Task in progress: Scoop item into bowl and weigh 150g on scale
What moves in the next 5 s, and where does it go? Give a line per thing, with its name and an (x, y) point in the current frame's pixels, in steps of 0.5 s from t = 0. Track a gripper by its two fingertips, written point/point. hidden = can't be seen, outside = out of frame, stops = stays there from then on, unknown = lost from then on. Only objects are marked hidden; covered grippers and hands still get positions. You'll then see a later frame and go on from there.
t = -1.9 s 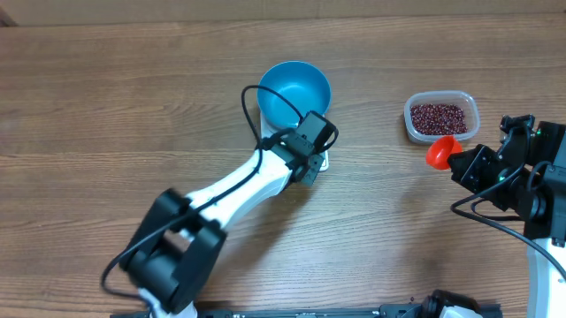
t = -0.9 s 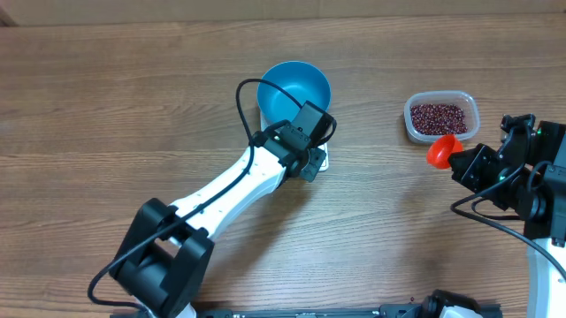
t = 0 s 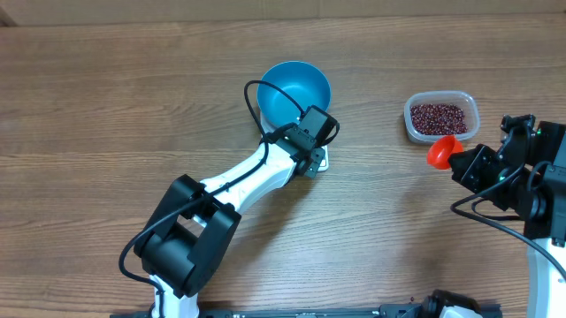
robot's left gripper: (300, 153)/(300, 153) (300, 154)/(300, 154) (303, 156)/(303, 156) (300, 154)/(300, 155) (299, 154)/(299, 154) (304, 156)/(304, 156) (309, 142)/(309, 142) (306, 139)/(306, 139) (304, 148)/(305, 148) (302, 157)/(302, 157) (299, 152)/(299, 152)

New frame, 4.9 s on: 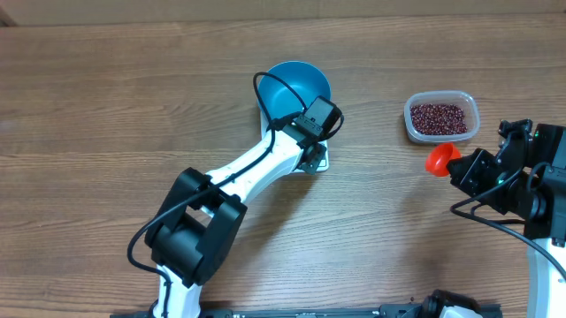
robot's left gripper: (298, 153)/(298, 153) (300, 152)/(300, 152) (300, 156)/(300, 156) (300, 156)/(300, 156) (305, 141)/(305, 141) (301, 157)/(301, 157) (300, 155)/(301, 155) (301, 154)/(301, 154) (300, 153)/(300, 153) (307, 141)/(308, 141) (272, 132)/(272, 132)

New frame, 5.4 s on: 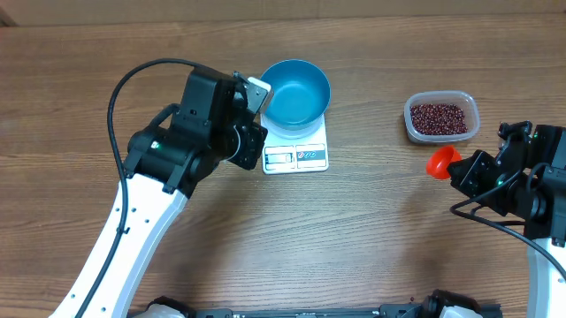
robot's left gripper: (258, 133)/(258, 133) (249, 140)/(269, 149) (237, 134)/(278, 154) (234, 133)/(276, 153) (234, 134)/(276, 154) (241, 134)/(281, 158) (242, 133)/(281, 158) (241, 131)/(281, 156) stops

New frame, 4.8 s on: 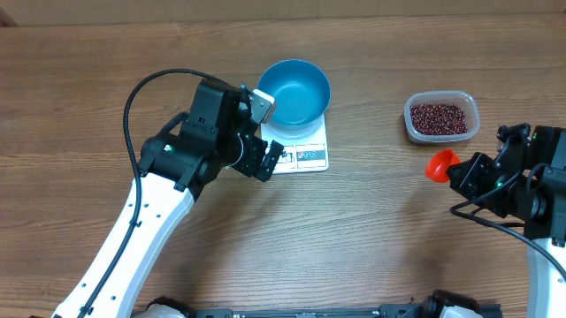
red measuring scoop: (446, 167) (446, 168) (445, 169) (446, 170) (480, 125) (489, 106) (476, 104) (462, 112) (458, 115) (454, 115) (453, 117)
robot's right gripper: (450, 172)/(450, 172) (450, 173)/(450, 173) (449, 174)/(449, 174) (452, 172)/(452, 172) (489, 126)/(489, 126) (492, 110)/(492, 110) (471, 112)/(471, 112) (464, 114)/(464, 114) (463, 116)/(463, 116) (452, 122)/(452, 122) (436, 126)/(436, 126)

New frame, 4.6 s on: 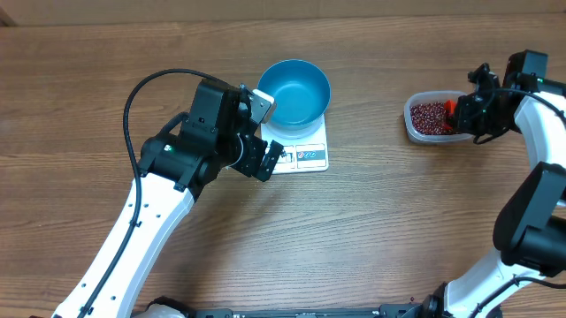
red measuring scoop: (453, 115) (453, 118) (453, 118) (453, 111) (447, 105) (415, 99) (383, 94) (333, 92) (309, 90) (305, 88) (302, 86)
robot's right gripper: (448, 124)/(448, 124) (440, 126)/(440, 126) (461, 127)/(461, 127) (462, 122)/(462, 122) (461, 121)/(461, 121) (460, 117)/(460, 117) (399, 109)/(399, 109) (345, 104)/(345, 104) (320, 100)/(320, 100) (311, 103)/(311, 103) (308, 95)/(309, 95)

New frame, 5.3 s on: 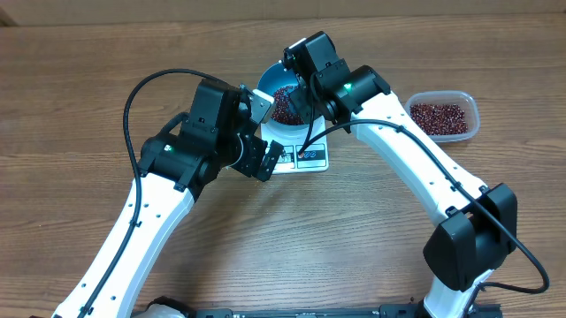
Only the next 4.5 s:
red measuring scoop: (301, 85) (303, 79) (387, 72) (433, 89) (452, 109) (451, 118) (450, 113) (439, 116) (454, 117) (446, 104)
robot's right gripper: (312, 93)/(312, 93) (316, 91)/(316, 91) (395, 87)/(395, 87) (451, 102)/(451, 102) (461, 121)/(461, 121) (457, 127)/(457, 127) (456, 123)/(456, 123) (439, 127)/(439, 127) (457, 126)/(457, 126) (459, 118)/(459, 118)

